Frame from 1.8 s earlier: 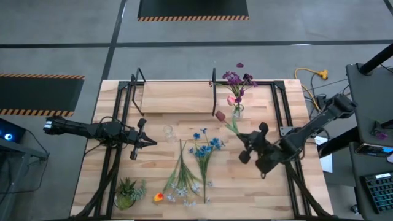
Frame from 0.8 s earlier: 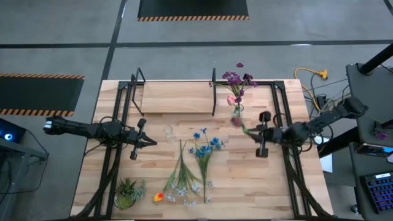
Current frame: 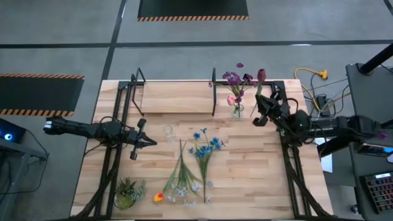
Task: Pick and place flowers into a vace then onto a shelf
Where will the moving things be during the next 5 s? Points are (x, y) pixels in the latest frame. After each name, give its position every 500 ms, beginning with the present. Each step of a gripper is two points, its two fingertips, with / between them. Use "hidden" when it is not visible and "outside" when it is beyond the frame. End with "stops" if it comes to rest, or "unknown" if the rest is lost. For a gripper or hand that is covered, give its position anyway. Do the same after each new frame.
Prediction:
dark red tulip: (259, 89) (256, 81) (244, 78) (240, 80) (237, 83) (234, 87) (233, 89) stops
robot's right gripper: (256, 94)/(256, 93) (252, 86)/(253, 86) (241, 84)/(242, 84) (239, 84)/(239, 84) (235, 89)/(235, 88) (234, 92)/(235, 92) (235, 95)/(238, 91) (238, 105)/(241, 98) (237, 118)/(238, 110) (237, 129)/(237, 122) (240, 138)/(239, 130)

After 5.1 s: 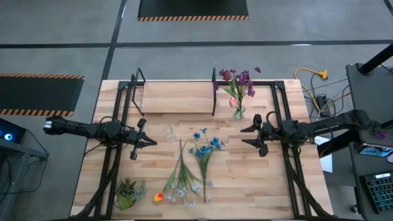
robot's left gripper: (157, 143)/(157, 143) (157, 143)/(157, 143) (156, 142)/(156, 142) (156, 134)/(155, 140) (148, 125)/(147, 135) (164, 127)/(162, 137) (182, 130)/(181, 139) (192, 133)/(192, 142) (191, 153)/(193, 160) (199, 163)/(203, 167) (202, 162)/(209, 166)
robot's right gripper: (241, 139)/(240, 132) (244, 140)/(243, 133) (246, 137)/(246, 131) (248, 133)/(248, 128) (248, 132)/(248, 127) (247, 127)/(248, 123) (248, 123)/(249, 120) (248, 123)/(248, 121) (248, 123)/(248, 120) (248, 123)/(249, 120) (250, 116)/(252, 113)

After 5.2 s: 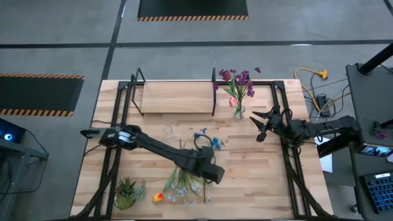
bright blue flower bunch: (204, 155) (204, 155) (204, 155) (206, 154) (212, 151) (213, 141) (210, 132) (193, 128) (175, 124) (169, 121) (163, 118)
robot's left gripper: (206, 164)/(213, 168) (200, 166)/(207, 169) (201, 166)/(208, 169) (203, 166)/(206, 168) (207, 162)/(207, 162) (204, 145)/(204, 145) (202, 141)/(202, 141) (186, 129)/(186, 129) (171, 124)/(171, 124) (169, 122)/(169, 122) (166, 119)/(166, 119)

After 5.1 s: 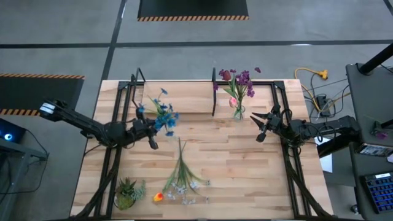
bright blue flower bunch: (162, 117) (161, 117) (162, 119) (163, 122) (163, 127) (160, 133) (163, 130) (159, 129) (162, 128) stops
robot's left gripper: (165, 119)/(165, 119) (164, 122)/(164, 122) (163, 120)/(164, 123) (164, 121)/(166, 128) (161, 124)/(161, 132) (162, 124)/(162, 133) (167, 130)/(168, 138) (166, 131)/(167, 139) (162, 128)/(164, 136) (165, 128)/(167, 137) (159, 124)/(163, 137)

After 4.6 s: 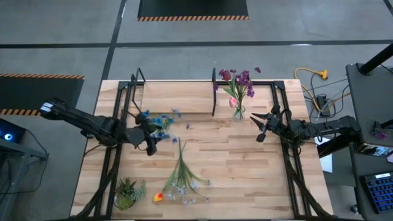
robot's left gripper: (163, 128)/(166, 136) (159, 125)/(163, 138) (157, 121)/(162, 134) (159, 118)/(164, 131) (179, 135)/(180, 152) (194, 148)/(192, 165) (194, 154)/(191, 170) (190, 158)/(186, 172) (187, 160)/(182, 172) (191, 162)/(185, 174) (191, 166)/(186, 174)

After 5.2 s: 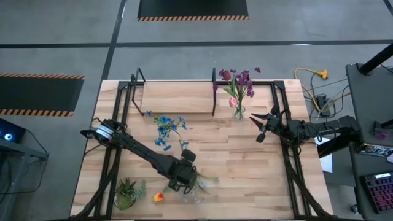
bright blue flower bunch: (166, 128) (166, 128) (166, 128) (166, 128) (166, 128) (166, 128) (166, 128) (165, 127) (164, 125) (163, 123) (163, 121)
pale blue flower bunch: (192, 178) (196, 177) (201, 176) (201, 175) (201, 172) (201, 170) (203, 167) (207, 159) (211, 149) (209, 138) (199, 126)
robot's left gripper: (192, 168)/(189, 174) (195, 173)/(195, 173) (196, 173)/(196, 173) (194, 167)/(191, 175) (195, 163)/(193, 171) (192, 156)/(191, 165) (193, 161)/(192, 165) (201, 164)/(201, 164) (208, 154)/(208, 154) (193, 138)/(193, 138) (183, 127)/(183, 127)

